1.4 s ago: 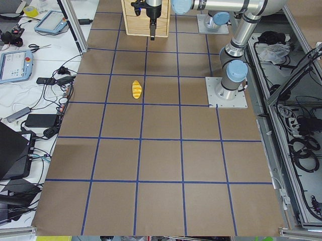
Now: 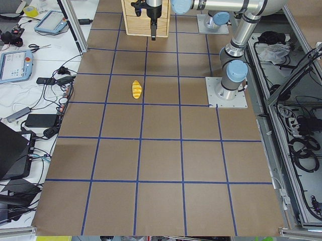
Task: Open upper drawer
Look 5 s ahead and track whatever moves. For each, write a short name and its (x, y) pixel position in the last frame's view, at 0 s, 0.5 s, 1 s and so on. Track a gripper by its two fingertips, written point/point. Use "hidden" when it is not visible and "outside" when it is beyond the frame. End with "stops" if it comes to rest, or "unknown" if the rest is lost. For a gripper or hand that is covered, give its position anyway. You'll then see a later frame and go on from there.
robot's left gripper: (156, 41)/(155, 31) (155, 43)/(154, 32) (149, 37)/(148, 26) (144, 30)/(143, 19) (147, 24)/(145, 12) (147, 21)/(144, 9) stops

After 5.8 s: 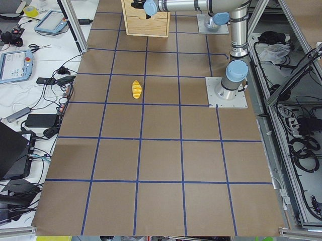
wooden drawer with black handle: (146, 6) (146, 6) (146, 6) (146, 6) (146, 6) (146, 6) (145, 7) (145, 9) (145, 10) (144, 12) (143, 14)
robot's left gripper: (147, 19)/(143, 7) (146, 18)/(142, 7) (147, 18)/(142, 7) (148, 18)/(143, 7) (147, 20)/(143, 9) (146, 21)/(142, 10) (145, 21)/(142, 10) (144, 24)/(140, 14) (143, 26)/(138, 15) (140, 28)/(136, 18) (139, 31)/(134, 21)

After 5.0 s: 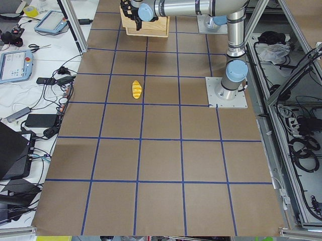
robot's left gripper: (139, 31)/(134, 21) (138, 33)/(133, 23) (137, 35)/(132, 25) (137, 36)/(132, 26) (137, 36)/(132, 26) (138, 37)/(132, 27) (139, 36)/(133, 26) (140, 34)/(134, 25) (138, 32)/(133, 22) (138, 36)/(135, 25) (143, 41)/(142, 31)

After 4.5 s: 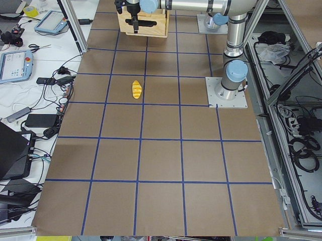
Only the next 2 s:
robot's left gripper: (137, 35)/(134, 24) (143, 41)/(141, 30) (147, 47)/(148, 37) (149, 45)/(150, 34) (150, 45)/(150, 35)

